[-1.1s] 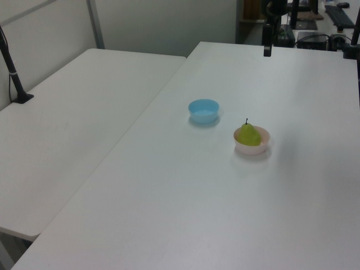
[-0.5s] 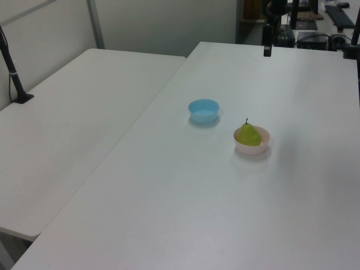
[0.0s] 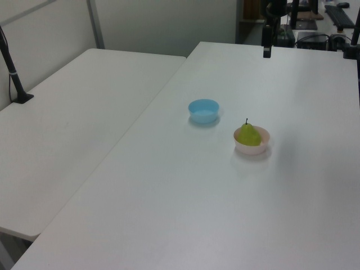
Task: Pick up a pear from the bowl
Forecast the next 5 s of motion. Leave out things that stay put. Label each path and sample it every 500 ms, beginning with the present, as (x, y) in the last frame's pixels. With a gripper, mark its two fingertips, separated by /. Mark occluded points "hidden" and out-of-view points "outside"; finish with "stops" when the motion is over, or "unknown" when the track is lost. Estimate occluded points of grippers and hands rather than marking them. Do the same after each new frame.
green pear: (248, 136) (248, 136) (248, 136) (248, 136) (249, 136) (249, 135) (252, 120) (257, 91) (260, 70) (253, 86) (249, 103)
gripper: (273, 45)/(267, 57) (268, 57)/(265, 70) (261, 87)/(261, 102) (254, 117)/(253, 132) (252, 129)/(252, 143) (252, 132)/(252, 143) (254, 120)/(254, 131) (262, 82)/(262, 92) (267, 61)/(266, 70) (256, 82)/(254, 91) (253, 101)/(252, 110)

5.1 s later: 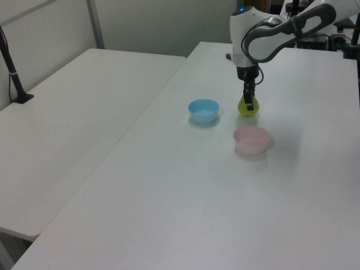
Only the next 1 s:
gripper: (253, 101)/(251, 110) (253, 83)/(250, 96) (267, 48)/(264, 61)

